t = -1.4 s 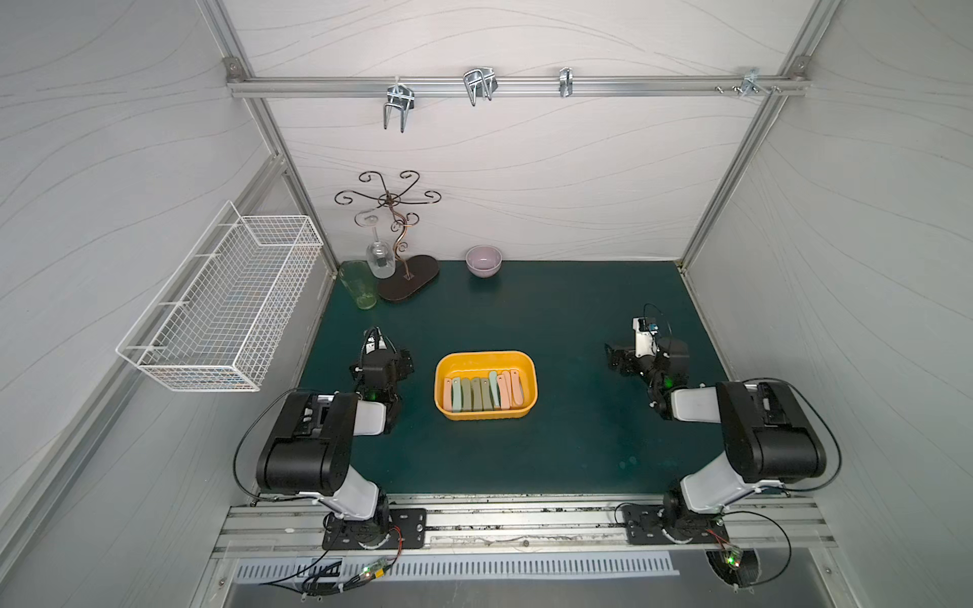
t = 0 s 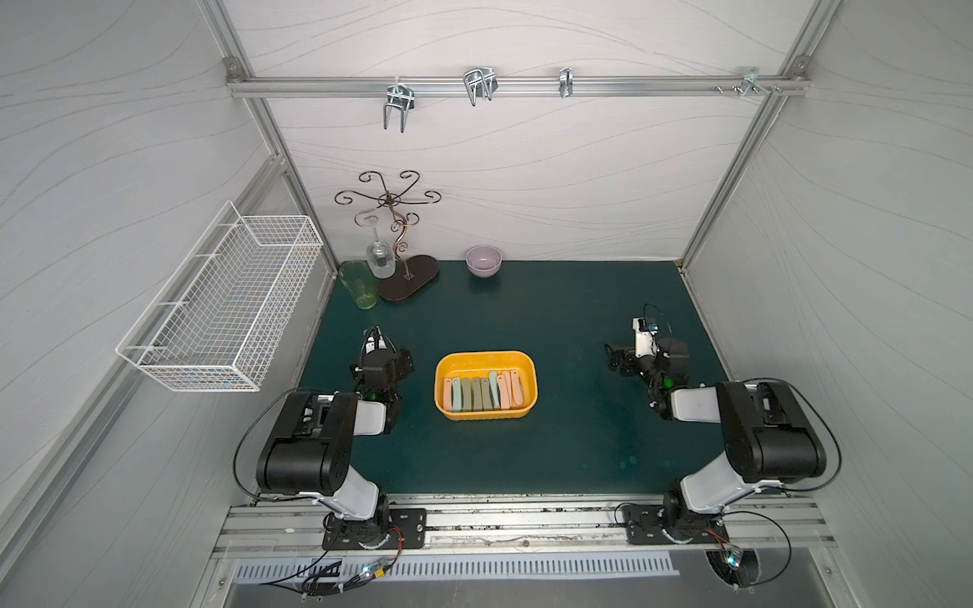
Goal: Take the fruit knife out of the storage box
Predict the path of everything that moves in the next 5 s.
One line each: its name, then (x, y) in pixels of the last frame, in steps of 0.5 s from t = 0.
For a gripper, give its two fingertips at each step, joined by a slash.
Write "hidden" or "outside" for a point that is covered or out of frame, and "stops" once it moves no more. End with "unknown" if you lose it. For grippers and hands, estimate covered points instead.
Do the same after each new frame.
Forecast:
robot's left gripper: (365, 356)/(400, 347) (369, 335)/(405, 328) (377, 310)/(413, 303) (408, 336)/(434, 331) (424, 356)/(447, 350) (423, 360)/(448, 354) (426, 361)/(451, 356) (426, 361)/(452, 355) (428, 359)/(453, 354) (432, 357)/(456, 352) (436, 357)/(460, 353)
robot's right gripper: (606, 346)/(638, 343) (630, 316)/(663, 325) (602, 308)/(629, 325) (554, 334)/(571, 337) (501, 386)/(518, 383) (498, 392)/(513, 387) (498, 391)/(512, 386) (498, 393)/(507, 389) (503, 389)/(506, 387) (503, 381)/(507, 380) (516, 355)/(520, 354)

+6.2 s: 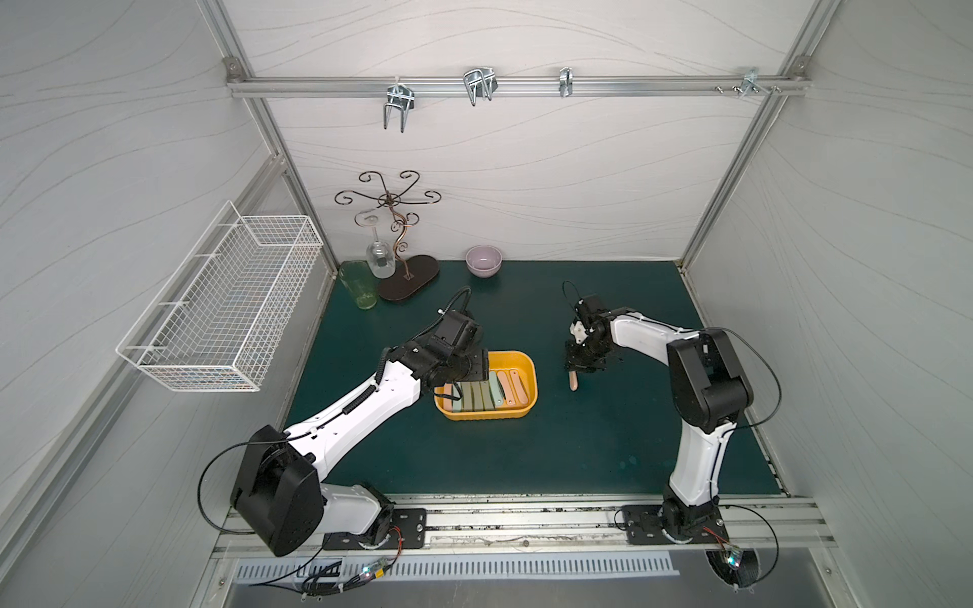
robot's left gripper: (464, 365)/(488, 364) (466, 367)/(491, 366) (458, 365)/(484, 364) (437, 373)/(464, 370) stops
robot's right gripper: (567, 370)/(573, 371) (568, 364)/(590, 366) (522, 357)/(536, 354) (497, 391)/(512, 385) (497, 391)/(510, 385) (500, 389)/(507, 386) (502, 385)/(509, 382) (508, 364)/(508, 364) (501, 388)/(512, 383) stops

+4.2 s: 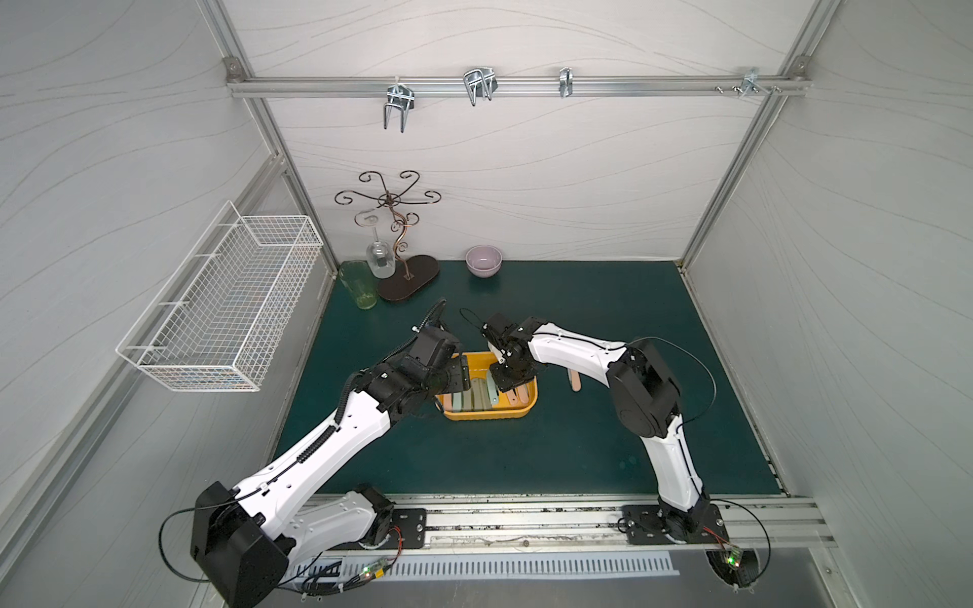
pink folding fruit knife: (509, 388) (510, 388) (511, 388) (511, 385) (511, 377) (535, 360) (569, 355) (588, 363) (587, 370) stops
robot's left gripper: (439, 371)/(467, 368) (438, 369)/(465, 366) (437, 369)/(465, 366) (437, 369)/(465, 366) (437, 369)/(465, 366) (437, 369)/(465, 366) (443, 370)/(470, 367) (448, 367)/(475, 365) (450, 367)/(477, 365) (454, 368)/(482, 366) (472, 370)/(494, 369)
robot's right gripper: (500, 389)/(514, 383) (502, 389)/(511, 385) (502, 388)/(510, 385) (502, 386)/(510, 383) (499, 373)/(507, 370) (518, 354)/(526, 351) (577, 354)/(586, 353) (584, 363)/(593, 362) (583, 370)/(591, 369) (578, 368)/(596, 367) (554, 343)/(591, 341)

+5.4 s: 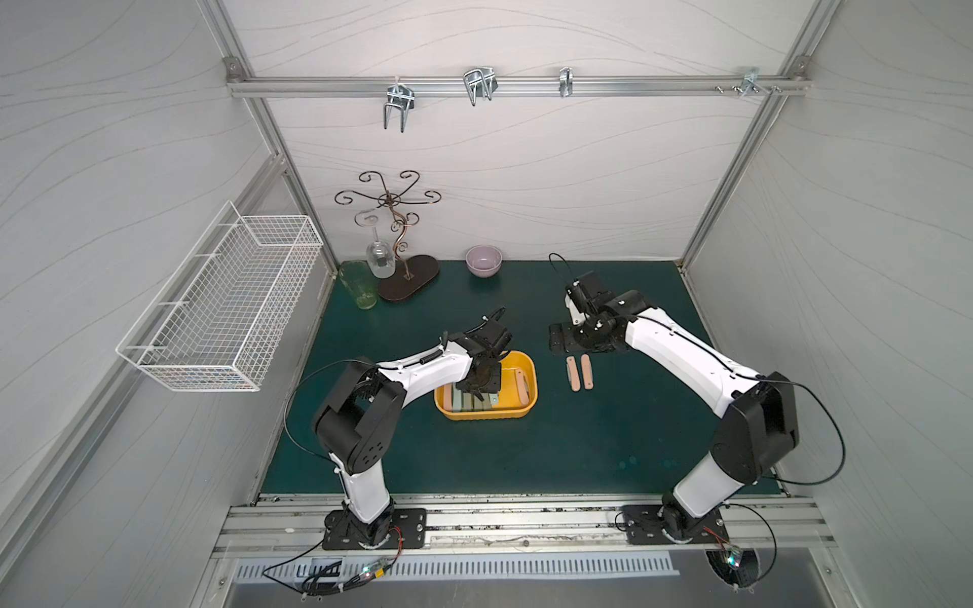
olive green folding fruit knife: (476, 394) (480, 394) (489, 393) (494, 392) (496, 392) (497, 392) (492, 385) (481, 373) (429, 358) (421, 366) (421, 374)
olive green folding fruit knife: (483, 394) (489, 394) (500, 393) stops
mint blue folding fruit knife: (493, 389) (499, 389) (510, 388) stops
robot's left gripper: (477, 386)/(492, 386) (477, 391)/(491, 390) (489, 387)/(492, 387) (480, 385)/(493, 385) (487, 389)/(501, 389) (490, 390)/(499, 390) (487, 388)/(493, 389) (482, 369)/(488, 369) (427, 347)/(433, 347) (414, 359)/(420, 359) (421, 367)/(426, 367)

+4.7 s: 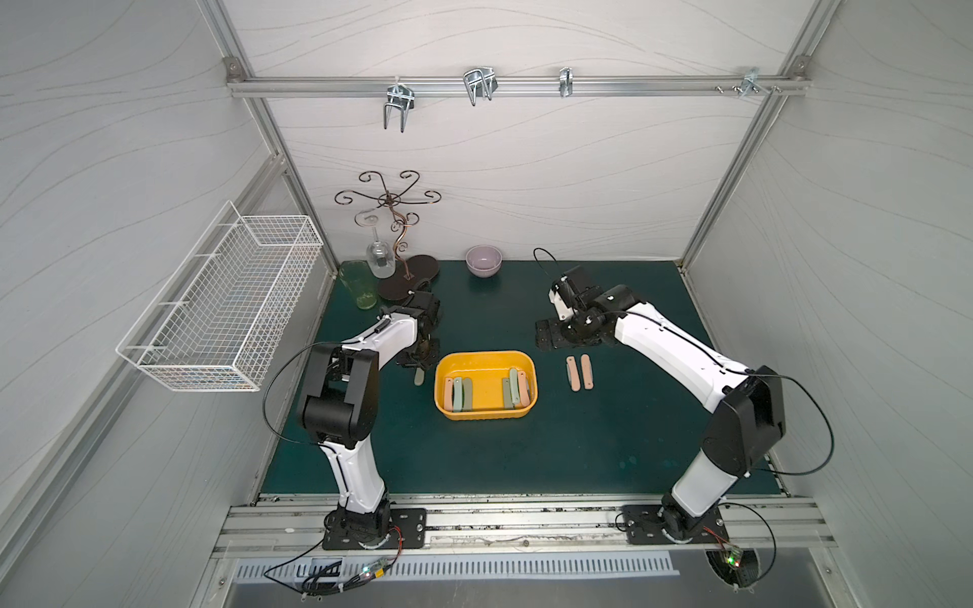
olive green folding fruit knife: (467, 394) (467, 394) (467, 394) (467, 394) (467, 394) (467, 394) (467, 394) (467, 394) (467, 385) (456, 374) (435, 365)
robot's left gripper: (419, 365)/(425, 365) (420, 372)/(426, 372) (413, 368)/(429, 368) (442, 346)/(456, 346) (469, 382)/(482, 382) (467, 390)/(482, 389) (468, 394)/(478, 394) (470, 393)/(476, 392) (472, 380)/(478, 380) (466, 366)/(472, 366) (435, 353)/(441, 353)
robot's right gripper: (536, 344)/(572, 339) (532, 346)/(568, 341) (528, 350)/(564, 343) (525, 351)/(561, 344) (529, 365)/(564, 358) (530, 363)/(566, 357) (533, 361)/(568, 356) (533, 360)/(568, 355) (534, 359)/(569, 354) (533, 357)/(568, 352) (526, 359)/(561, 353)

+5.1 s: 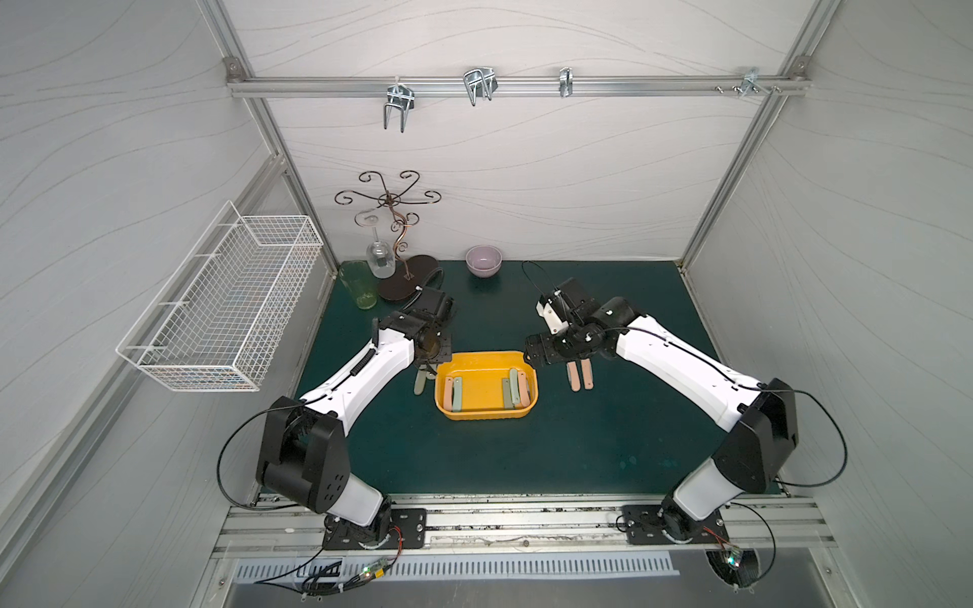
olive green folding fruit knife: (432, 365) (406, 362) (406, 374) stops
robot's left gripper: (431, 353)/(437, 353) (404, 352)/(410, 352) (405, 367)/(411, 367) (407, 372)/(413, 372) (408, 373)/(413, 373) (405, 370)/(415, 371) (397, 340)/(411, 339) (407, 339)/(421, 336) (412, 351)/(427, 347) (415, 352)/(430, 348) (420, 353)/(434, 350)
robot's right gripper: (525, 360)/(560, 353) (513, 365)/(547, 356) (510, 370)/(545, 360) (507, 369)/(542, 359) (506, 370)/(541, 360) (503, 371)/(538, 360) (499, 374)/(522, 366) (501, 390)/(514, 385) (504, 387)/(518, 383) (502, 389)/(510, 387) (504, 383)/(507, 382)

